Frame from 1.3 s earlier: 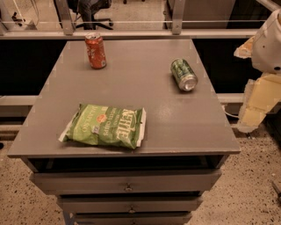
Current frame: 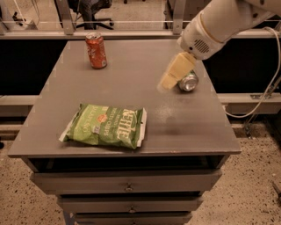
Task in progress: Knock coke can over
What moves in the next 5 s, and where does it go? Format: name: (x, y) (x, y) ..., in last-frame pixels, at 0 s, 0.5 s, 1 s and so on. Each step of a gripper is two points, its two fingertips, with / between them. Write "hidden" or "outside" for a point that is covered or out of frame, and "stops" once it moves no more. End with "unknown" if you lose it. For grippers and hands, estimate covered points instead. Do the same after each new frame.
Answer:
red coke can: (96, 51) (96, 51) (96, 51) (96, 51) (96, 51) (96, 51) (96, 51) (95, 51) (92, 52) (103, 45) (129, 35)
robot gripper: (161, 89)/(179, 44) (149, 82)/(171, 41) (136, 74)/(163, 39) (116, 65)/(144, 37) (97, 56)/(126, 36) (86, 56)/(112, 38) (81, 57)/(104, 40) (80, 56)/(97, 42) (83, 51)/(89, 45) (94, 46)/(100, 39) (120, 37)/(125, 30)

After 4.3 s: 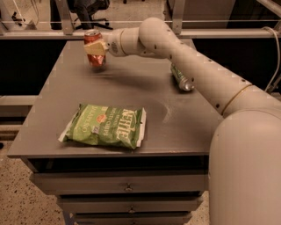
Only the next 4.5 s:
red coke can: (95, 48) (121, 38) (133, 42) (134, 53) (126, 62) (116, 69) (102, 78) (99, 79) stops
robot gripper: (86, 48)/(92, 42) (112, 40)/(117, 33) (124, 46)/(128, 37) (127, 58)/(129, 48) (119, 69)/(120, 58) (110, 77)/(111, 64) (108, 83)/(105, 51) (108, 82)/(106, 44) (117, 76)/(125, 37) (127, 70)/(142, 33)

